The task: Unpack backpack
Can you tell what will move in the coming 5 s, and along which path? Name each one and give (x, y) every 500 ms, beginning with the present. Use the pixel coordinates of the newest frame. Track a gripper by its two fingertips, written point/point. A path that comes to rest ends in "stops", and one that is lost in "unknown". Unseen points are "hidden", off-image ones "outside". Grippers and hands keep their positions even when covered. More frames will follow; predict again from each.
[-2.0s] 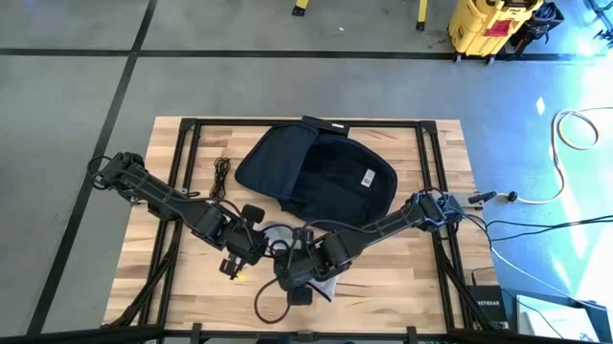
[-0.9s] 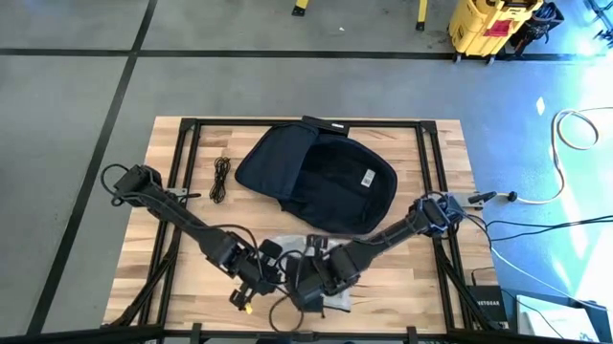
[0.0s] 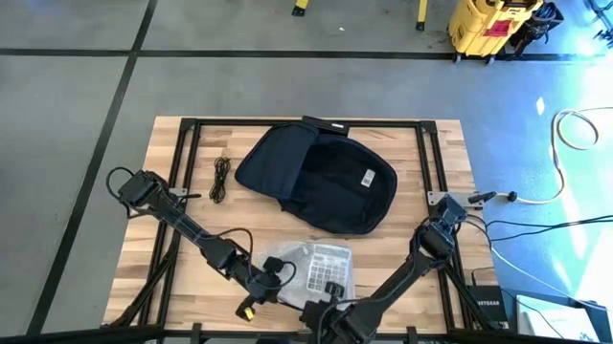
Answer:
translucent zipper pouch: (308, 275) (303, 280) (303, 279) (304, 279) (304, 279) (304, 279) (304, 278) (311, 274) (320, 270) (326, 262) (329, 255)
white desk calculator: (328, 270) (324, 274) (325, 275) (326, 275) (326, 275) (326, 277) (323, 278) (327, 274) (329, 268) (329, 261) (331, 256)
robot's left gripper: (277, 301)/(277, 301) (273, 310)/(273, 311) (279, 303)/(270, 316) (275, 318)/(261, 332) (290, 293)/(282, 310) (288, 286)/(281, 302) (285, 290)/(283, 294) (298, 290)/(298, 290) (309, 284)/(309, 284) (317, 280)/(317, 280) (322, 280)/(322, 281)
robot's right gripper: (311, 314)/(311, 314) (301, 316)/(301, 316) (301, 316)/(302, 315) (301, 315)/(301, 314) (308, 317)/(310, 311) (311, 317)/(313, 311) (310, 316)/(313, 311) (293, 322)/(295, 316) (320, 294)/(321, 292) (339, 278)/(339, 278) (343, 273)/(343, 273)

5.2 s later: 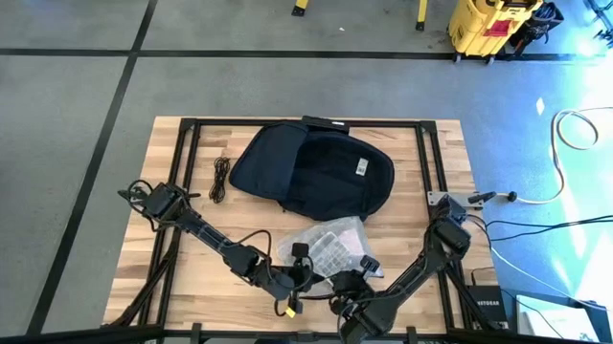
translucent zipper pouch: (330, 253) (336, 245) stops
white desk calculator: (331, 255) (339, 246) stops
robot's left gripper: (323, 278)/(323, 278) (332, 262)/(332, 262) (331, 264)/(331, 264) (331, 267)/(331, 267) stops
robot's right gripper: (343, 270)/(343, 270) (346, 262)/(346, 262) (324, 293)/(327, 281) (331, 298)/(333, 284) (330, 283)/(336, 272) (333, 279)/(339, 268) (334, 270)/(339, 260) (343, 265)/(346, 261) (333, 290)/(335, 287) (341, 266)/(344, 264) (338, 267)/(341, 264)

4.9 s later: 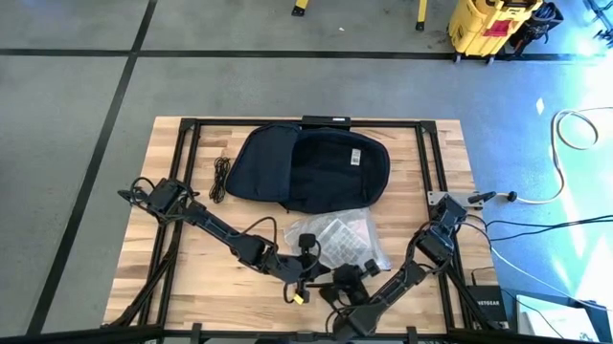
translucent zipper pouch: (337, 245) (337, 246) (336, 248) (337, 252) (343, 260) stops
white desk calculator: (340, 244) (339, 250) (338, 256) (336, 263) (332, 270) (335, 273) (335, 273) (336, 271) stops
robot's right gripper: (340, 263)/(343, 261) (327, 287)/(330, 284) (337, 285)/(339, 282) (341, 284)/(341, 284) (319, 292)/(319, 292) (324, 301)/(324, 300) (325, 302)/(327, 291) (320, 289)/(321, 283) (311, 276)/(312, 273) (324, 292)/(325, 289) (335, 284)/(335, 283)

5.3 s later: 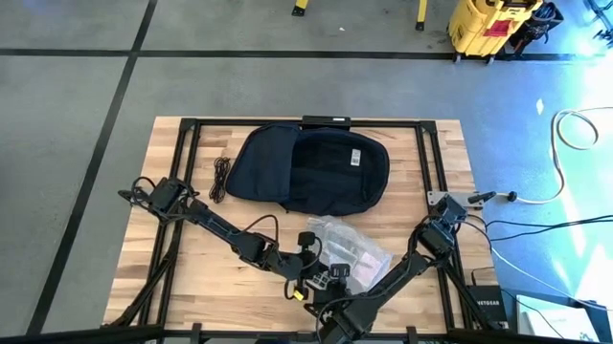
translucent zipper pouch: (345, 258) (340, 264) (339, 265) (338, 266) (338, 267) (338, 268) (330, 268) (325, 263) (322, 258) (322, 255) (323, 253)
white desk calculator: (332, 267) (327, 270) (326, 275) (325, 278) (325, 280) (326, 282) (322, 277) (317, 272) (313, 267) (312, 264) (312, 261)
robot's left gripper: (328, 268)/(328, 268) (327, 270)/(327, 270) (327, 269)/(327, 269) (326, 272)/(326, 273) (326, 270)/(325, 276) (324, 272)/(323, 278) (309, 305)/(306, 311) (297, 285)/(296, 289) (290, 284)/(290, 288) (293, 267)/(294, 271) (291, 268)/(292, 272)
robot's right gripper: (329, 284)/(329, 284) (311, 294)/(311, 294) (315, 308)/(315, 308) (326, 314)/(326, 314) outside/(342, 329) (346, 327)/(344, 311) (338, 304)/(338, 303) (332, 297)/(332, 297) (331, 295)/(331, 295) (329, 289)/(329, 289) (328, 289)/(328, 289)

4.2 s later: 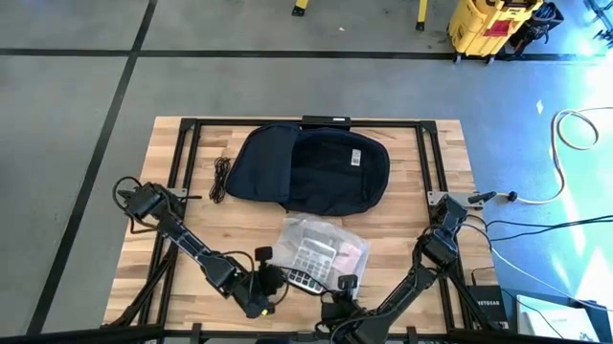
robot's left gripper: (287, 275)/(287, 279) (291, 261)/(292, 264) (296, 269)/(297, 275) (290, 255)/(292, 266) (289, 251)/(292, 263) (292, 251)/(295, 263) (293, 262)/(295, 273) (296, 266)/(297, 277) (299, 272)/(298, 283) (299, 265)/(301, 276) (301, 266)/(301, 268)
robot's right gripper: (332, 291)/(332, 291) (328, 289)/(328, 289) (329, 289)/(329, 289) (329, 289)/(329, 289) (327, 287)/(327, 287) (319, 282)/(319, 282) stops

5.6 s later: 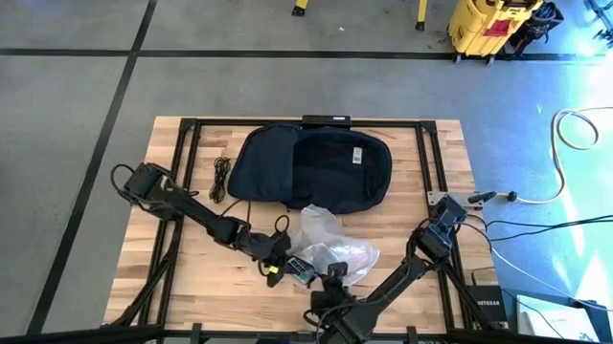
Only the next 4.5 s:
white desk calculator: (307, 265) (292, 271) (278, 275) (266, 260) (255, 245) (243, 229) (242, 231) stops
robot's left gripper: (297, 272)/(297, 273) (277, 277)/(277, 278) (257, 279)/(257, 280) (239, 265)/(239, 266) (234, 252)/(235, 253) (236, 248)/(237, 248) (239, 251)/(240, 251) (236, 253)/(240, 254) (233, 252)/(240, 253) (221, 262)/(231, 266)

